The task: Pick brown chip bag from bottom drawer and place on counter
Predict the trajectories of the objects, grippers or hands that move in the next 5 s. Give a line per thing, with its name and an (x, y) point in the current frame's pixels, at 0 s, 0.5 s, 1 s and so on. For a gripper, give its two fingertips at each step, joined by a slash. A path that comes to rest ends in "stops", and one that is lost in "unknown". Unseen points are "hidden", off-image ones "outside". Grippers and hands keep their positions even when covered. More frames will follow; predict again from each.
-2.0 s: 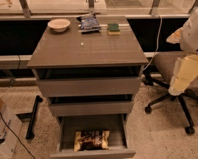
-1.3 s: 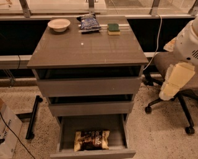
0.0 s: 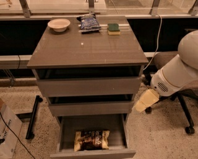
robot gripper with yellow fingers: (136, 110)/(152, 75) (124, 112)/(146, 85) (117, 114)/(141, 94) (113, 117)/(138, 102) (111, 120)/(136, 110) (109, 123)/(135, 116) (109, 124)/(134, 119) (106, 124)/(130, 123) (102, 125)/(126, 129) (101, 128)/(123, 134) (100, 131)/(120, 139)

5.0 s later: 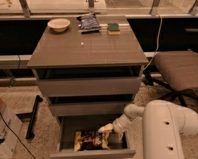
brown chip bag: (92, 140) (92, 140) (92, 140) (92, 140) (90, 140) (89, 140) (89, 140) (91, 138) (94, 136) (99, 136) (104, 130)
robot gripper with yellow fingers: (100, 131)/(120, 139) (94, 133)/(113, 141) (91, 136)/(108, 144) (90, 138)/(106, 147) (92, 141)/(104, 148) (95, 144)/(101, 148) (97, 146)/(99, 148) (98, 141)/(100, 144) (100, 137)/(102, 141) (102, 134)/(105, 139) (107, 127)/(111, 131)

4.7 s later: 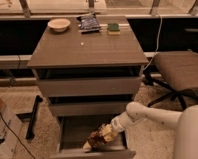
brown chip bag: (101, 136) (106, 127) (112, 118) (119, 101) (120, 84) (120, 71) (119, 58) (115, 46) (103, 34) (91, 27) (80, 33)
robot gripper with yellow fingers: (103, 134)/(106, 138) (109, 124)/(113, 127) (115, 114)/(120, 117) (121, 95)/(125, 95) (123, 75)/(127, 73) (123, 59)/(127, 56) (123, 42)/(128, 39) (118, 27)/(123, 24) (104, 13)/(109, 10) (91, 7)/(95, 3) (85, 17)/(89, 12)

